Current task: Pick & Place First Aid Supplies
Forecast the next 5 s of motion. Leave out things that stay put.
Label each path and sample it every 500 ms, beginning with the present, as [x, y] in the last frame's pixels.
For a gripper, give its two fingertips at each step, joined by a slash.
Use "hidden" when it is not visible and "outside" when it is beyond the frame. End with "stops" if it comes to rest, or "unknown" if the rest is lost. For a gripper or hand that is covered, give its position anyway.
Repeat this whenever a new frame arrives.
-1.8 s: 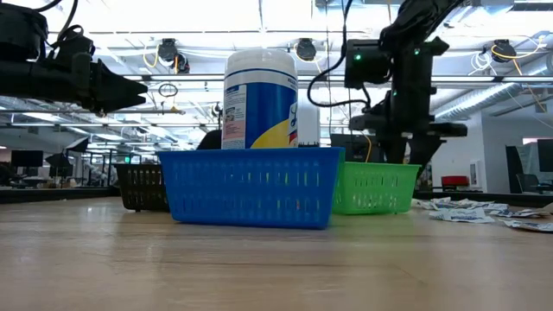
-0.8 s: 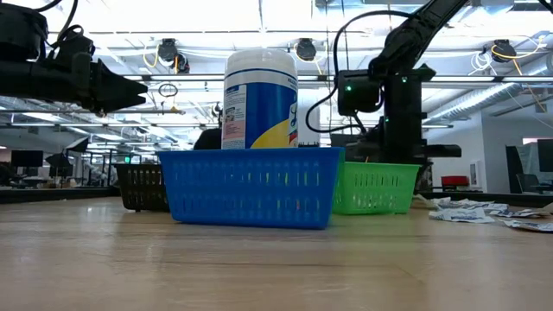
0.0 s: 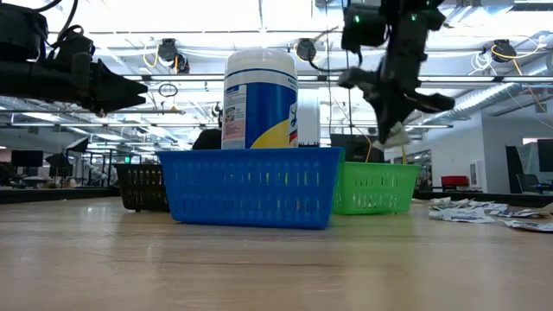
white first aid packet: [391, 138] [361, 136] hidden hidden hidden hidden hidden hidden hidden hidden hidden
robot's right gripper: [380, 137]/[380, 137] [347, 135]/[347, 135] [347, 163]/[350, 164] [332, 147]/[350, 154] [344, 146]/[353, 151] [368, 155]/[371, 155] [378, 167]/[380, 166] [385, 195]/[386, 193] [384, 194]/[384, 194] [387, 166]/[387, 166] [395, 143]/[395, 143]

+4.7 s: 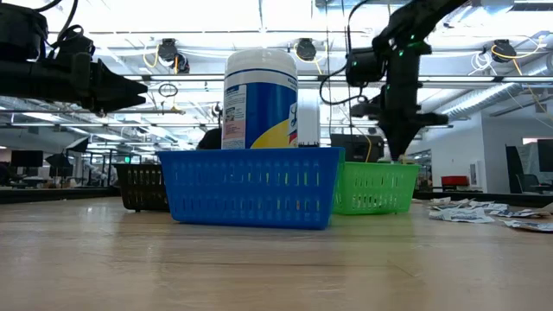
white first aid packet: [397, 162] [392, 149] [372, 146] [360, 148] hidden hidden hidden hidden hidden hidden hidden
robot's right gripper: [393, 153]/[394, 153] [388, 141]/[388, 141] [360, 136]/[361, 136] [346, 145]/[346, 146] [338, 144]/[353, 151] [336, 143]/[353, 153] [356, 144]/[362, 150] [362, 147]/[373, 151] [381, 152]/[393, 153] [390, 174]/[403, 174] [398, 193]/[409, 192]

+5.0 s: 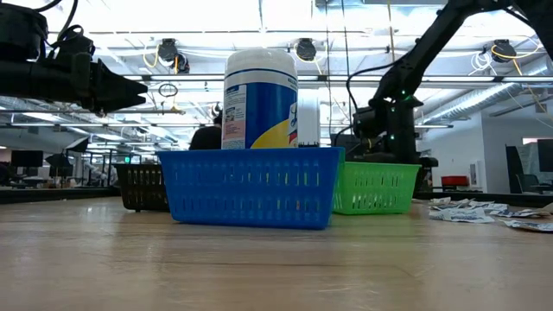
white first aid packet: [416, 201] hidden hidden [395, 158] [371, 143] [365, 149] hidden hidden hidden hidden hidden
robot's right gripper: [398, 193]/[409, 192] [405, 192]/[406, 192] [399, 163]/[399, 163] [393, 151]/[393, 151] [367, 134]/[367, 134] [356, 152]/[356, 152] [347, 156]/[350, 157] [336, 152]/[359, 159] [350, 144]/[357, 150] [351, 151]/[360, 155] [361, 155]/[373, 154]

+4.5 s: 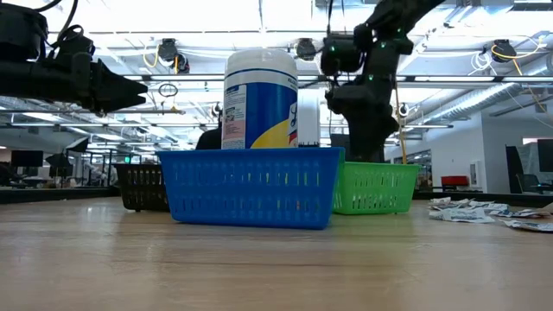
white first aid packet: hidden hidden hidden hidden hidden hidden [392, 162] [376, 147] [369, 135] [360, 149] hidden
robot's right gripper: [351, 151]/[360, 155] [361, 155]/[373, 154] [368, 154]/[383, 154] [371, 179]/[387, 179] [368, 192]/[378, 192] [375, 180]/[375, 180] [387, 157]/[388, 157] [372, 146]/[372, 146] [355, 134]/[355, 134] [349, 162]/[349, 162] [338, 162]/[341, 163]

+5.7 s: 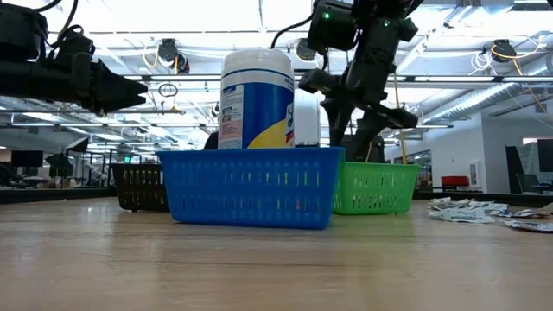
white first aid packet: [440, 201] [440, 201] [440, 201] [439, 201] [438, 202] [437, 202] [431, 197] [418, 168] [411, 154] [368, 139] [364, 149]
robot's right gripper: [331, 150]/[346, 155] [345, 137]/[356, 140] [361, 137]/[375, 140] [399, 148]/[420, 151] [417, 164]/[438, 166] [417, 189]/[436, 190] [424, 187]/[425, 188] [409, 153]/[410, 153] [408, 143]/[408, 143] [357, 121]/[357, 121] [355, 129]/[355, 129]

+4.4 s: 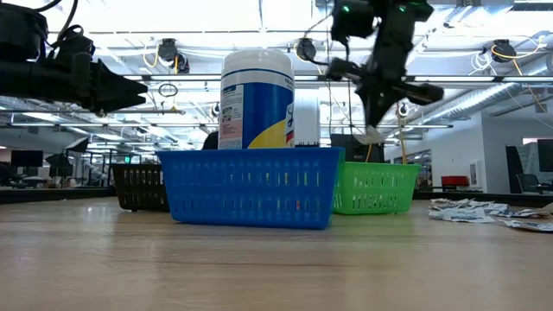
white first aid packet: [369, 136] [365, 147] [360, 157] [353, 160] hidden hidden hidden hidden hidden hidden hidden
robot's right gripper: [366, 128]/[366, 128] [352, 119]/[352, 119] [351, 150]/[351, 150] [345, 152]/[345, 153] [331, 143]/[353, 152] [346, 132]/[365, 140] [416, 150]/[435, 153] [447, 161]/[468, 162] [454, 177]/[475, 176] [453, 192]/[475, 190] [463, 198]/[478, 197]

